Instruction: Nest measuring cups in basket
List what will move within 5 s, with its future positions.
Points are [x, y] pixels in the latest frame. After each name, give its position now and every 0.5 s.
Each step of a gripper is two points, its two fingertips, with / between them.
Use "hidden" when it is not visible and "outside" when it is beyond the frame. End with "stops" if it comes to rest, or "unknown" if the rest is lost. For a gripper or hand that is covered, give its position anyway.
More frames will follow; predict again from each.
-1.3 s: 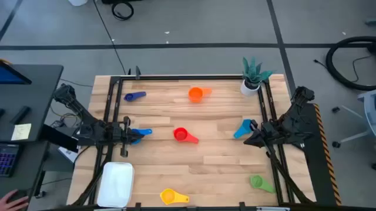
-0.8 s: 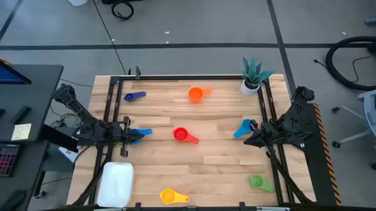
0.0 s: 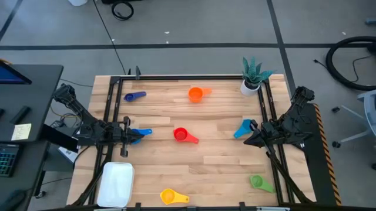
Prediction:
robot's left gripper: [145, 136]/[145, 136] [145, 136]/[145, 136] [145, 136]/[145, 136] [145, 136]/[145, 136] [143, 131]/[143, 131] [136, 117]/[136, 117] [131, 132]/[131, 132] [133, 141]/[133, 141] [141, 144]/[141, 144] [141, 139]/[141, 139] [136, 137]/[136, 137]
robot's right gripper: [244, 143]/[244, 143] [244, 143]/[244, 143] [244, 143]/[244, 142] [247, 139]/[247, 138] [250, 123]/[250, 122] [251, 112]/[251, 111] [244, 110]/[244, 109] [228, 123]/[228, 123] [225, 122]/[225, 121] [225, 122]/[225, 121] [217, 114]/[217, 113]

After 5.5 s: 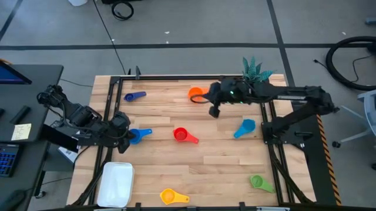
orange measuring cup: [199, 94] [199, 94] [199, 94] [199, 94] [199, 94] [199, 94] [198, 93] [196, 95] [193, 103] [192, 106] [192, 106]
robot's right gripper: [202, 96]/[202, 95] [192, 92]/[194, 88] [196, 95]/[198, 89] [197, 98]/[197, 92] [196, 105]/[196, 99] [195, 103]/[195, 98] [193, 99]/[193, 98] [191, 103]/[191, 103] [188, 113]/[188, 112] [189, 115]/[188, 113] [185, 112]/[184, 107]

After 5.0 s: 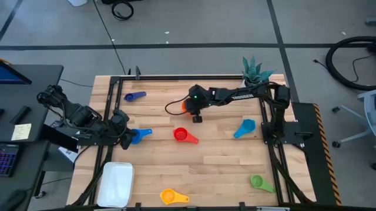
royal blue measuring cup: [137, 135] [137, 135] [137, 135] [137, 135] hidden hidden hidden hidden [173, 95] [189, 91] [193, 96]
robot's left gripper: [137, 134]/[137, 134] [133, 135]/[136, 137] [132, 139]/[137, 143] [136, 139]/[141, 143] [137, 140]/[142, 144] [132, 143]/[136, 147] [135, 145]/[135, 145] [151, 127]/[151, 128] [176, 98]/[176, 98] [192, 99]/[192, 99] [196, 103]/[196, 103]
robot's right gripper: [185, 112]/[184, 107] [185, 96]/[186, 90] [190, 84]/[192, 77] [193, 81]/[195, 74] [194, 79]/[196, 72] [195, 77]/[197, 70] [196, 73]/[199, 67] [207, 62]/[211, 55] [215, 56]/[220, 49] [226, 49]/[232, 43] [237, 44]/[244, 38]

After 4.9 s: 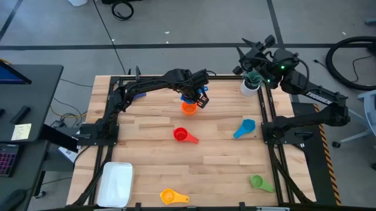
royal blue measuring cup: [193, 95] [193, 100] [193, 104] [193, 107] stops
robot's left gripper: [196, 101]/[196, 101] [195, 109]/[196, 109] [195, 110]/[195, 111] [193, 110]/[196, 112] [196, 108]/[199, 111] [186, 97]/[189, 101] [171, 89]/[173, 93] [175, 109]/[175, 115] [181, 130]/[181, 137] [185, 139]/[185, 145] [186, 141]/[186, 146]
robot's right gripper: [236, 45]/[242, 38] [245, 45]/[252, 39] [245, 47]/[252, 40] [245, 48]/[251, 41] [245, 48]/[252, 41] [243, 53]/[249, 47] [236, 70]/[239, 63] [232, 90]/[233, 83] [234, 93]/[235, 84] [245, 91]/[246, 82] [247, 91]/[248, 82]

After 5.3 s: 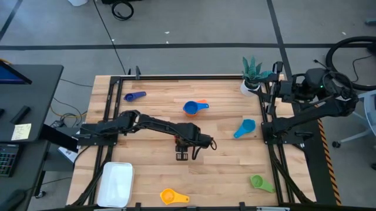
red measuring cup: [184, 135] [184, 135] [184, 135] [184, 135] [184, 135] [184, 136] [184, 133] [183, 129] [182, 125] stops
robot's left gripper: [179, 142]/[179, 147] [183, 137]/[183, 141] [186, 136]/[186, 140] [186, 138]/[186, 142] [182, 138]/[182, 142] [181, 136]/[181, 141] [183, 133]/[183, 137] [180, 132]/[180, 137] [181, 125]/[182, 130] stops

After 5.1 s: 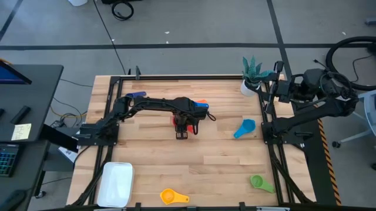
red measuring cup: [183, 122] [183, 123] [183, 123] [183, 123] [183, 123] [183, 122] [182, 121] [177, 115] [185, 106] [192, 104] [193, 106]
robot's left gripper: [179, 126]/[180, 130] [180, 125]/[180, 129] [180, 126]/[181, 129] [180, 124]/[181, 128] [180, 125]/[181, 129] [181, 125]/[181, 128] [178, 128]/[178, 128] [173, 122]/[174, 122] [190, 111]/[191, 111] [196, 108]/[196, 109] [194, 113]/[194, 113]

